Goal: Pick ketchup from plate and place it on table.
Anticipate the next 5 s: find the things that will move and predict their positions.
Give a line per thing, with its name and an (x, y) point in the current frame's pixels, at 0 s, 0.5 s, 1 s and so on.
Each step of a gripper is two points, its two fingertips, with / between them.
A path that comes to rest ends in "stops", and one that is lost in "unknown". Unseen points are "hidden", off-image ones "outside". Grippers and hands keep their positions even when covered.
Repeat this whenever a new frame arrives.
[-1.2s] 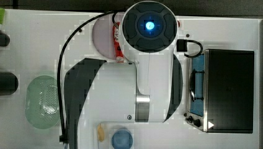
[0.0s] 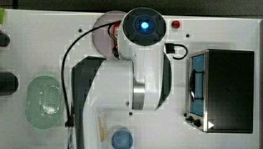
gripper: (143, 74)/(123, 58) (138, 67)/(118, 58) (135, 52)/(116, 48) (132, 50)/(115, 48) (130, 48)/(114, 47) (128, 44)/(113, 43) (126, 43)/(115, 42) (129, 44)/(117, 43) (135, 31)/(119, 26) (156, 44)/(140, 37) (156, 77)/(142, 69)

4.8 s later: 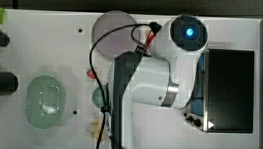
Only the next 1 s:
red ketchup bottle: hidden (148, 73) (142, 80)
gripper: (158, 66)/(144, 59) (150, 85)/(137, 77) (147, 91)/(135, 85)

